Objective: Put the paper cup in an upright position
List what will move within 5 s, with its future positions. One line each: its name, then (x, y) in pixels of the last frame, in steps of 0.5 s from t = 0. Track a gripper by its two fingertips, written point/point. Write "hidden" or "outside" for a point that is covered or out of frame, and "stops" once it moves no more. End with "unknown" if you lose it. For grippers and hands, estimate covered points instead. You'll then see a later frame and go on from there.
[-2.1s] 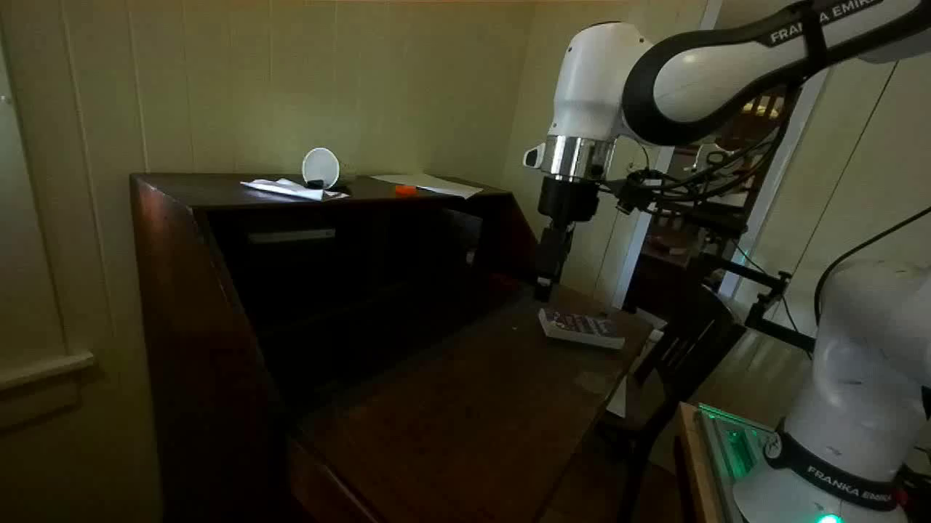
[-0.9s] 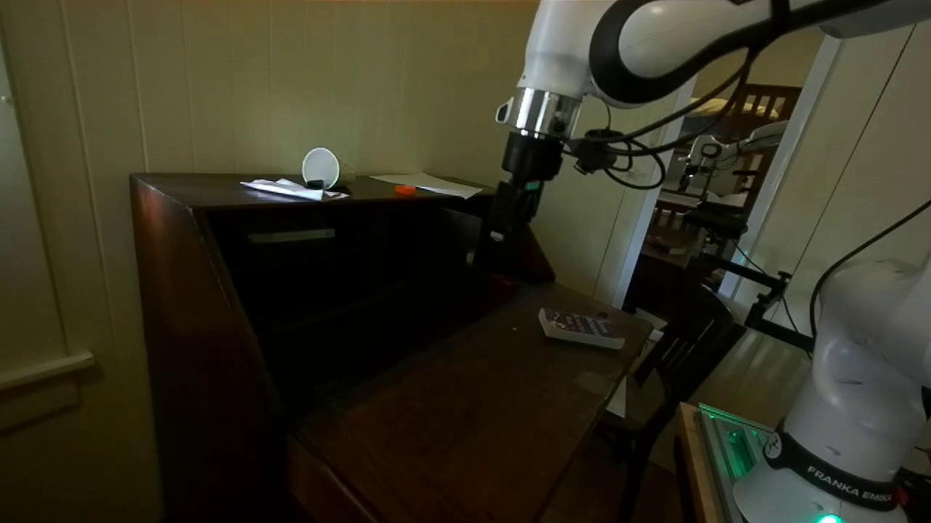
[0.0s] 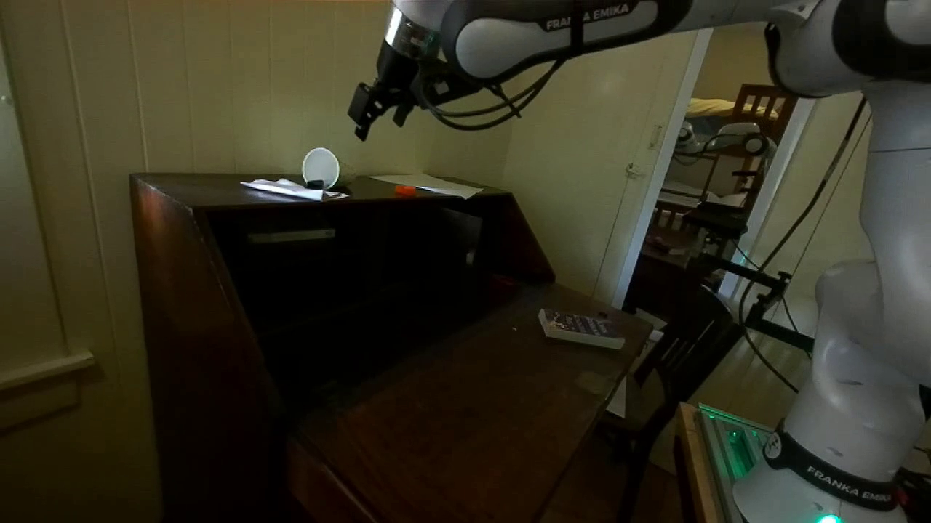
patterned paper cup: (321, 169) (321, 169) (321, 169) (321, 169) (323, 165) (328, 153) (333, 142) (338, 126) (342, 104) (343, 99) (362, 137)
black marker: (316, 183) (316, 183) (316, 183) (316, 183) (317, 179) (323, 166) (329, 153) (335, 133) (338, 102) (336, 87) hidden
gripper: (397, 123)/(362, 135) (371, 123)/(334, 137) (372, 125)/(334, 136) (359, 135)/(320, 146) (353, 136)/(315, 150) (355, 143)/(328, 156) (352, 146)/(344, 150) (359, 108)/(358, 109) (365, 91)/(364, 91) (361, 87)/(360, 87) (374, 126)/(373, 126)

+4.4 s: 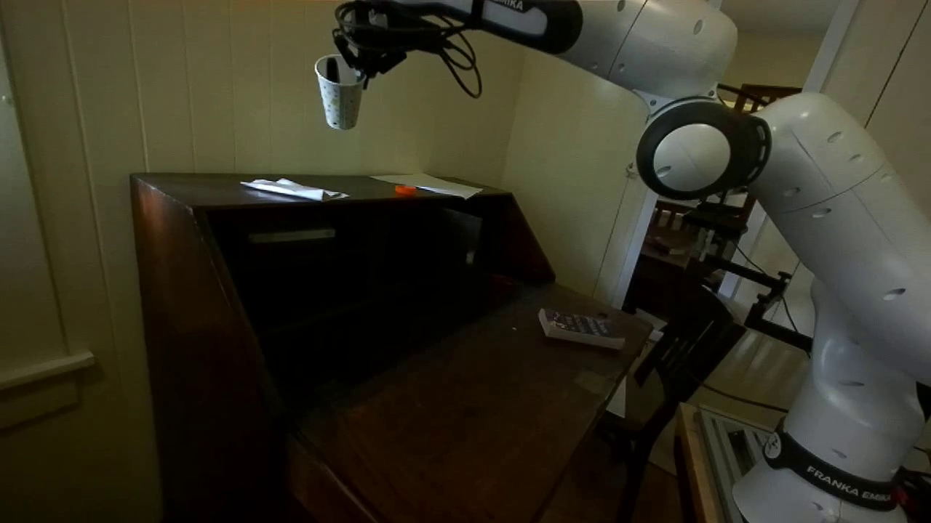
patterned paper cup: (339, 92) (358, 130) (377, 168) (384, 182) (385, 183) (390, 183) (401, 170) (398, 165) (386, 168) (376, 170) (376, 168)
black marker: (336, 87) hidden hidden hidden hidden hidden hidden hidden (386, 166) stops
gripper: (363, 84)/(362, 84) (367, 115)/(366, 115) (400, 163)/(399, 162) (405, 176)/(404, 175) (405, 177)/(403, 177) (411, 176)/(410, 175) (422, 172)/(421, 172) (426, 146)/(425, 146) (408, 157)/(407, 157) (395, 167)/(394, 166) (397, 164)/(396, 164)

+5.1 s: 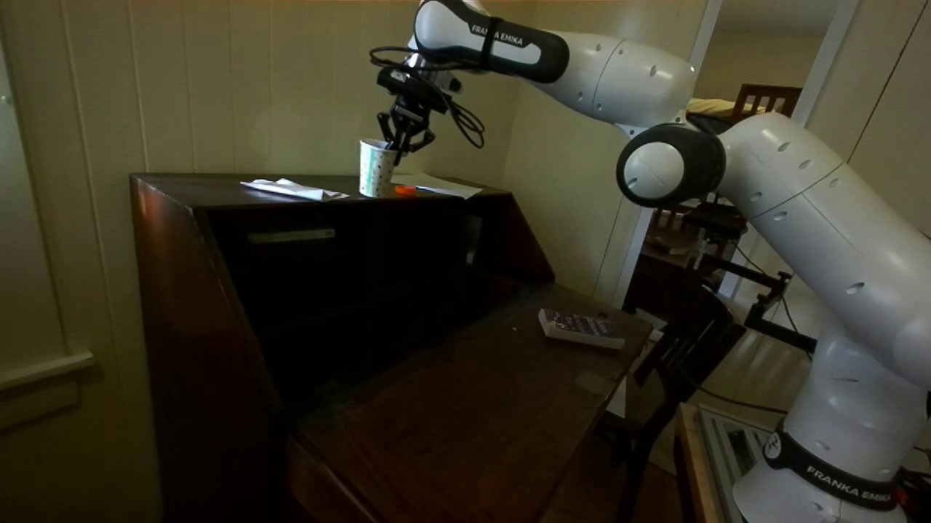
gripper: (397, 164)/(396, 164) (399, 167)/(389, 163) (408, 166)/(378, 153) (409, 162)/(373, 145) (409, 164)/(373, 147) (408, 172)/(373, 156) (398, 175)/(380, 167) (393, 171)/(392, 171) (401, 170)/(400, 170) (403, 174)/(385, 164) (401, 162)/(371, 142)

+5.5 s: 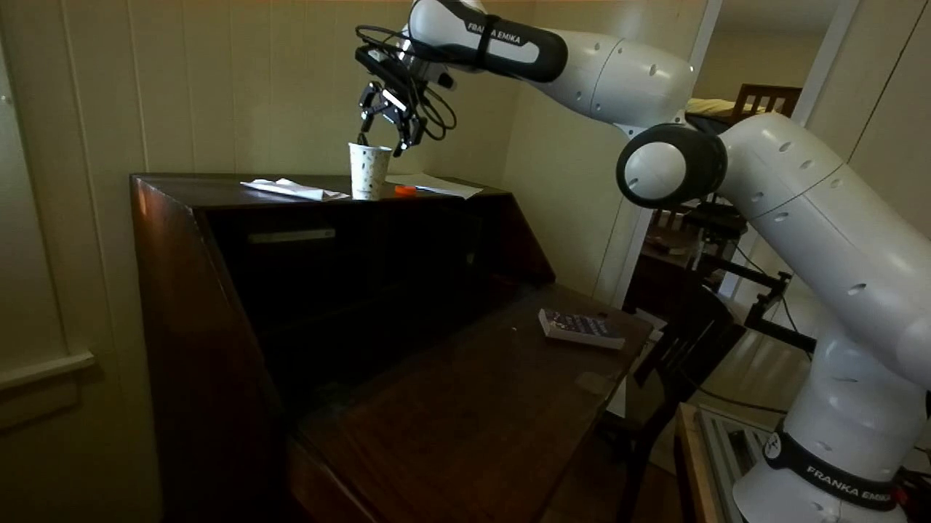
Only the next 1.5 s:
gripper: (396, 156)/(367, 133) (431, 105)/(395, 84) (490, 63)/(442, 45) (510, 53)/(462, 35)

